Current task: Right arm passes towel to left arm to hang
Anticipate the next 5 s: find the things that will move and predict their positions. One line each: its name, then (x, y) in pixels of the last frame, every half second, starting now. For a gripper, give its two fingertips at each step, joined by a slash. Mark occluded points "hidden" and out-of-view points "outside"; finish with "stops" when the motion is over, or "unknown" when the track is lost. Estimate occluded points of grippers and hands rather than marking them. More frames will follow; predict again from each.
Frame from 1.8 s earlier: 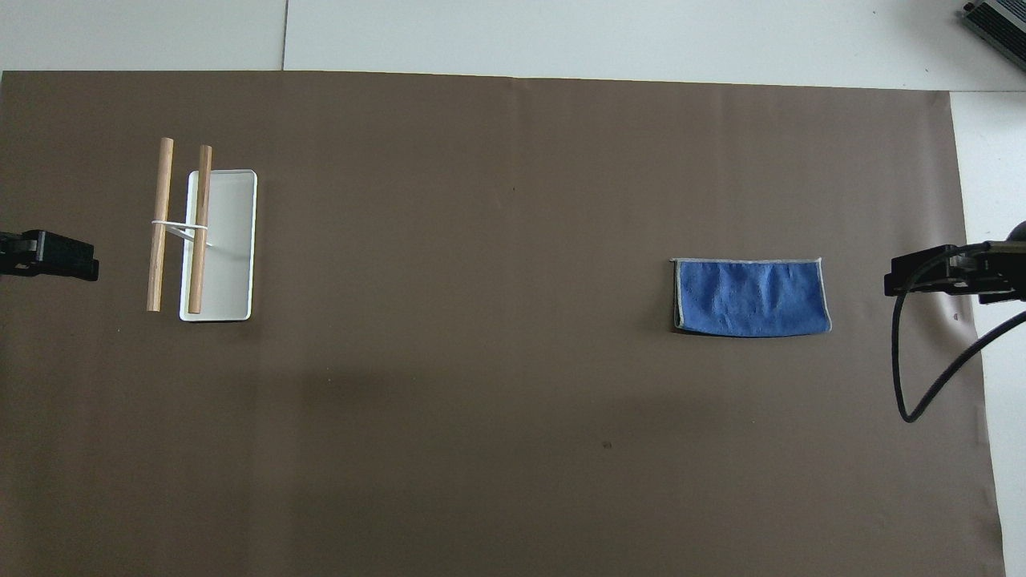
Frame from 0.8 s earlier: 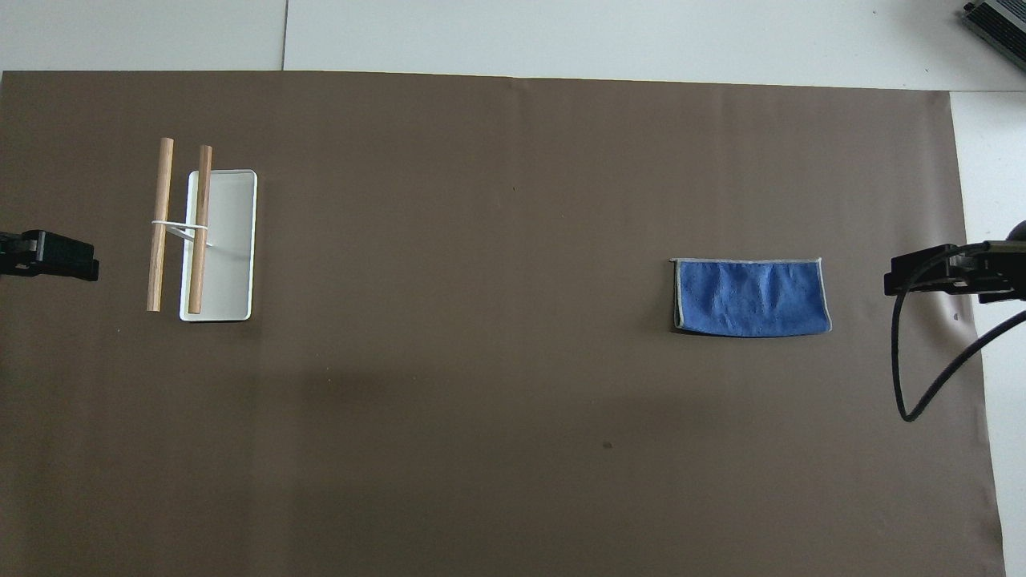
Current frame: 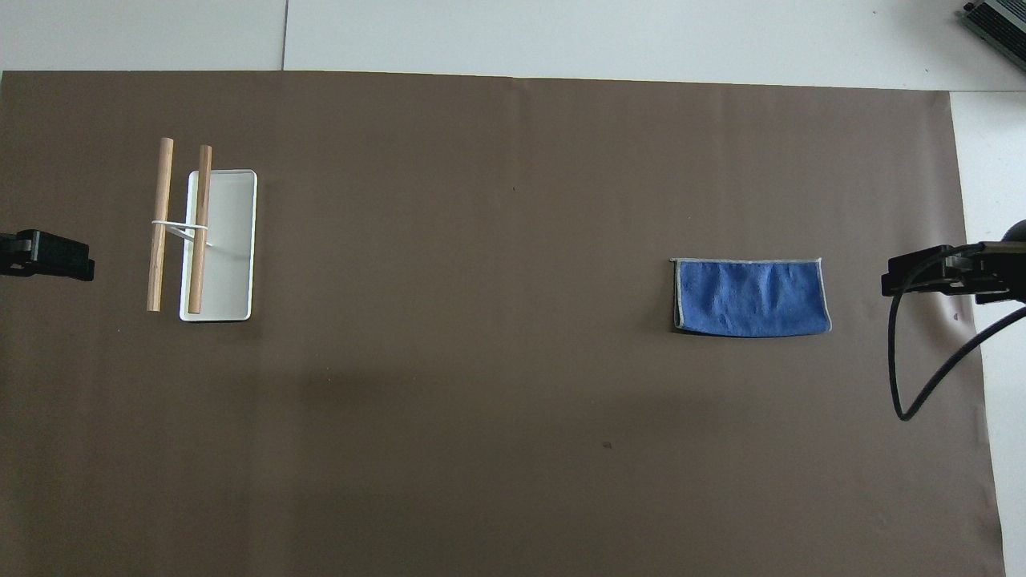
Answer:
blue towel: (752, 297) (752, 297) (752, 297) (752, 297) (752, 297) (752, 297) (751, 295) (741, 289) (724, 272) (648, 253) (535, 255)
robot's right gripper: (977, 294)/(889, 286) (957, 274)/(873, 266) (852, 247)/(788, 244) (806, 269)/(749, 269) (796, 275)/(741, 277) (791, 278)/(737, 281) (787, 282)/(737, 284) (763, 280)/(755, 280) (750, 257)/(748, 257) (666, 232)/(663, 232) (549, 239)/(546, 239)

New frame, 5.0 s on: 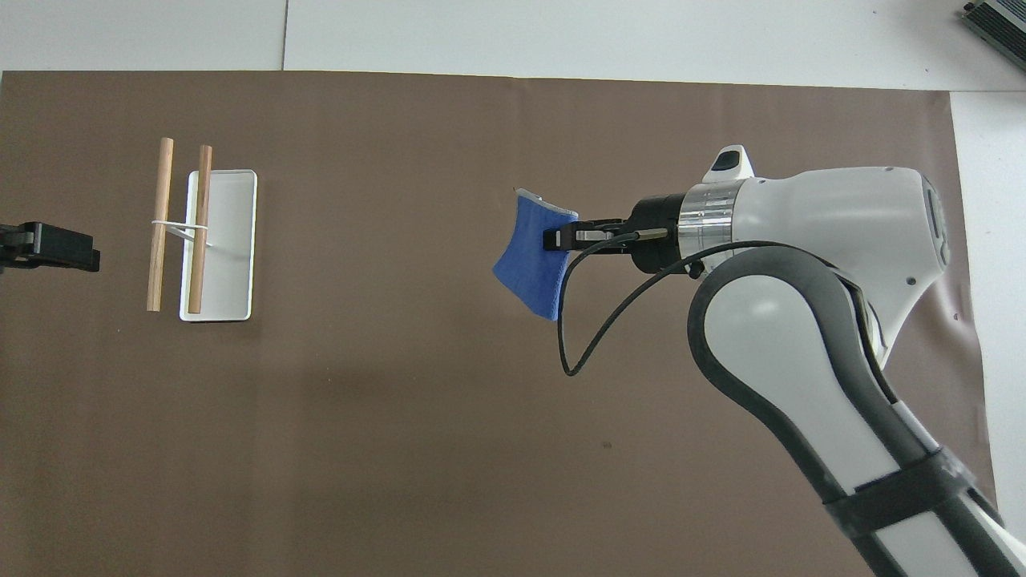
blue towel: (535, 255) (448, 252) (402, 268) (390, 276) (391, 276) (390, 274) (388, 272) (387, 266) (346, 263) (307, 251) (246, 216)
robot's left gripper: (90, 260)/outside (176, 260)/(104, 276) (271, 254)/(233, 307) (347, 243)/(342, 316) (345, 222)/(358, 290) (356, 241)/(356, 244) (346, 244)/(347, 245) (330, 237)/(331, 238) (324, 237)/(324, 239) (278, 216)/(278, 217) (216, 182)/(216, 183)
robot's right gripper: (549, 239)/(546, 239) (461, 235)/(459, 234) (409, 248)/(407, 247) (400, 257)/(399, 256) (401, 256)/(400, 255) (405, 254)/(404, 253) (406, 254)/(404, 253) (410, 250)/(408, 249) (465, 240)/(432, 231) (582, 198)/(528, 203) (678, 192)/(617, 199)

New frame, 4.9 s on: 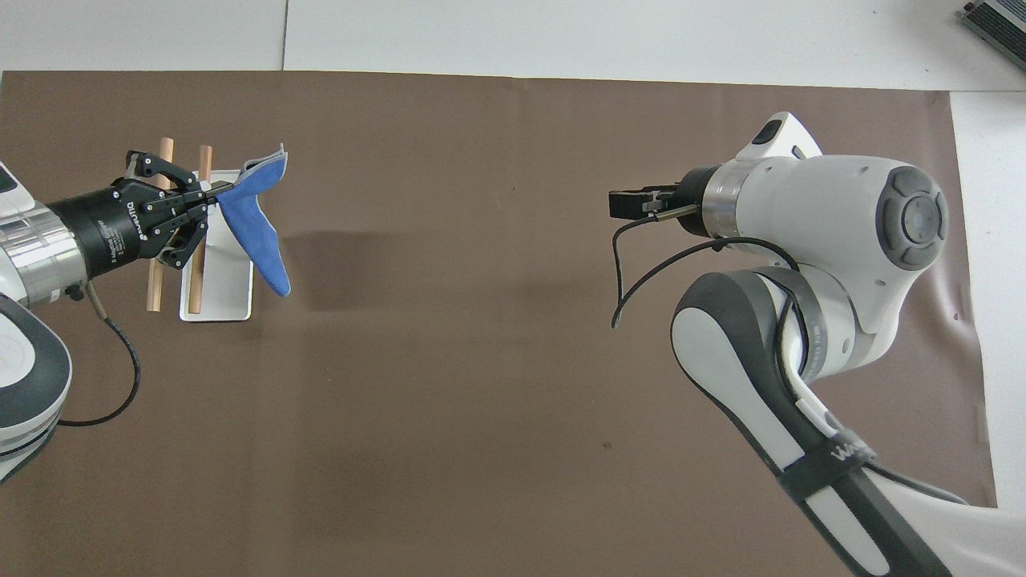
blue towel: (253, 220) (206, 196) (162, 210) (158, 225) (167, 237) (189, 240) stops
robot's left gripper: (229, 187)/(229, 188) (147, 158)/(148, 159) (74, 176)/(75, 177) (43, 209)/(43, 210) (57, 234)/(58, 242) (37, 216)/(46, 265) (52, 210)/(48, 276) (165, 253)/(125, 311) (251, 289)/(192, 333) (209, 290)/(130, 306) (148, 257)/(58, 266)
robot's right gripper: (673, 189)/(613, 197) (705, 190)/(637, 190) (777, 202)/(702, 198) (892, 233)/(808, 222) (930, 255)/(846, 240) (1018, 274)/(929, 258) (1001, 290)/(914, 275) (995, 289)/(906, 276) (996, 289)/(907, 276) (977, 290)/(893, 276) (980, 288)/(895, 278)

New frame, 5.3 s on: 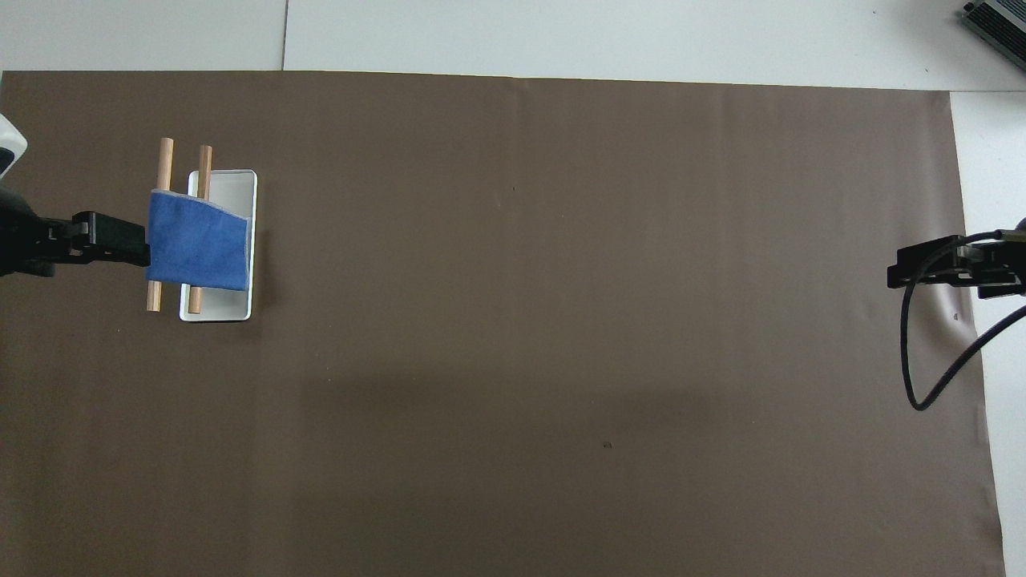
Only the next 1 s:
robot's left gripper: (141, 254)/(50, 264) (111, 251)/(20, 265) (101, 257)/(8, 263)

